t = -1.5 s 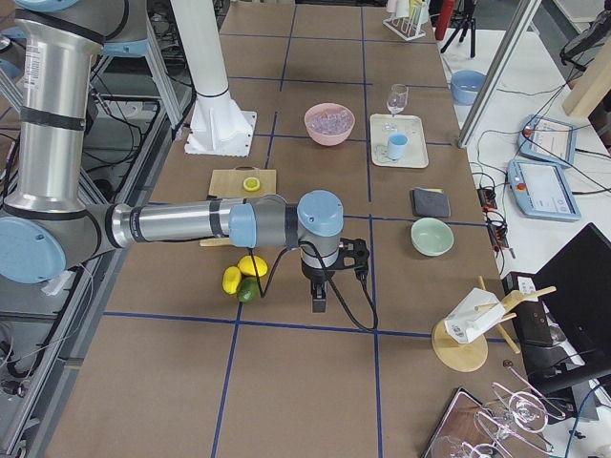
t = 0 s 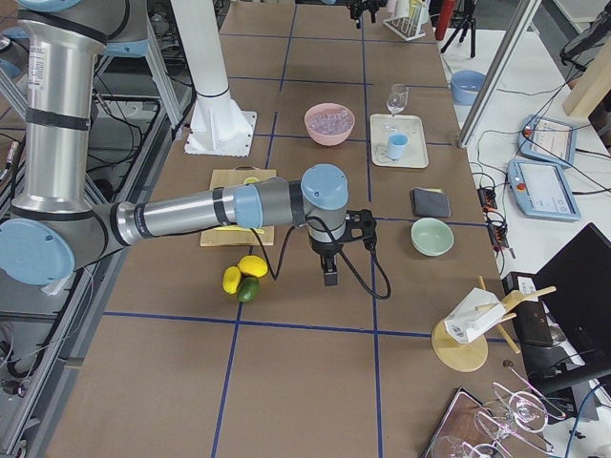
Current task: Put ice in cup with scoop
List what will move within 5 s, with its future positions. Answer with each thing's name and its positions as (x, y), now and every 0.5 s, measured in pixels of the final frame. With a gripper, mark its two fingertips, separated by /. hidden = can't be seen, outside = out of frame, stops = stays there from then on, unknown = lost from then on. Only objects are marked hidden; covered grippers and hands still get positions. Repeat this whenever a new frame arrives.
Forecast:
metal scoop: hidden hidden (316, 218) (316, 218) (316, 218) (316, 218) (316, 218) (316, 218) (316, 215) (316, 211) (317, 202)
robot's left gripper: (371, 28)/(358, 33) (357, 57)/(340, 58) (345, 90)/(326, 91) (334, 111)/(315, 111) (334, 115)/(315, 115) stops
robot's right gripper: (326, 248)/(330, 280) (325, 235)/(332, 265) (327, 221)/(335, 249) (331, 205)/(335, 231) (325, 193)/(326, 217) (310, 183)/(306, 205) (296, 192)/(291, 212) (292, 204)/(288, 222) (287, 211)/(285, 223) (284, 212)/(284, 217) (285, 201)/(286, 205)

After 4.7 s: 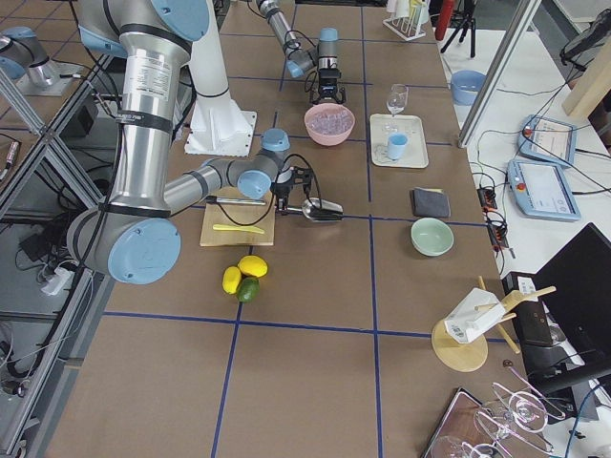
metal scoop: (316, 210) (317, 197) (319, 168) (318, 147) (318, 128) (318, 125) stops
robot's right gripper: (285, 209)/(285, 214) (286, 195)/(287, 199) (292, 181)/(295, 184) (298, 154)/(302, 157) (296, 137)/(300, 140) (296, 130)/(301, 132) (299, 131)/(304, 132) (303, 128)/(308, 129) (301, 127)/(306, 128) (300, 128)/(304, 129) (305, 125)/(310, 126)

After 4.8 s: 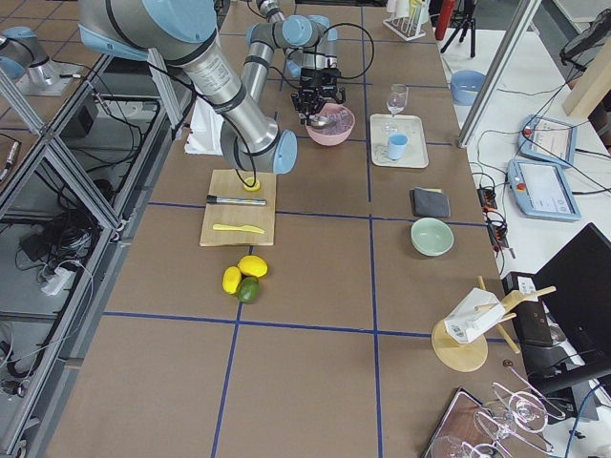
metal scoop: (318, 120) (320, 120) (323, 119) (325, 120) (326, 121) (326, 121) (330, 119) (338, 115) (351, 117) (367, 124) (383, 132)
robot's right gripper: (303, 126)/(307, 127) (307, 127)/(312, 128) (308, 128)/(312, 129) (308, 133)/(312, 134) (308, 137)/(312, 139) (309, 142)/(313, 143) (309, 139)/(313, 140) (313, 137)/(317, 139) (330, 134)/(334, 136) (350, 137)/(354, 139) (360, 145)/(364, 147)

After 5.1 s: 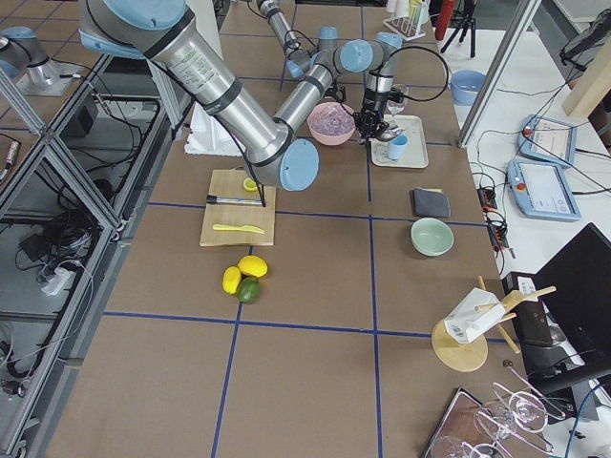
metal scoop: (387, 134) (388, 134) (390, 134) (390, 134) (390, 134) (386, 136) (379, 141) (372, 146) (359, 161) (341, 185) (323, 209)
robot's right gripper: (362, 146)/(366, 148) (368, 144)/(372, 146) (370, 140)/(375, 142) (371, 140)/(376, 142) (371, 140)/(376, 142) (375, 135)/(380, 137) (375, 129)/(377, 132) (344, 143)/(346, 147) (318, 162)/(318, 167) (301, 191)/(301, 196) (287, 212)/(286, 216)

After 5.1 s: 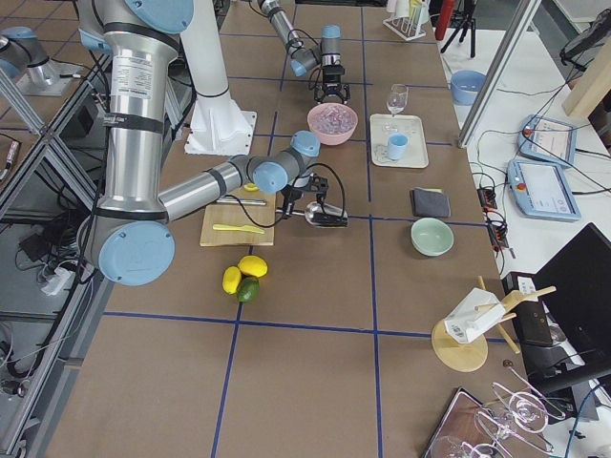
robot's left gripper: (342, 112)/(322, 113) (342, 112)/(322, 113) (342, 112)/(322, 113) (342, 112)/(322, 113) (342, 112)/(322, 113) (343, 111)/(324, 112) (350, 106)/(330, 107) (369, 83)/(352, 88) (386, 36)/(373, 42) (386, 3)/(377, 11) outside/(362, 1)
robot's right gripper: (285, 214)/(284, 218) (282, 219)/(281, 224) (283, 219)/(282, 223) (284, 215)/(282, 227) (303, 201)/(301, 221) (318, 221)/(321, 243) (303, 260)/(309, 289) (288, 273)/(290, 305) (292, 275)/(294, 307) (301, 278)/(303, 311) (301, 278)/(302, 311)

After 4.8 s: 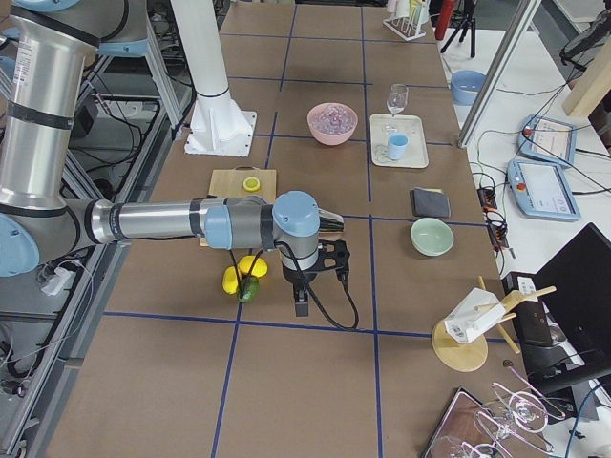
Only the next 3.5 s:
robot's left gripper: outside/(368, 2) outside stops

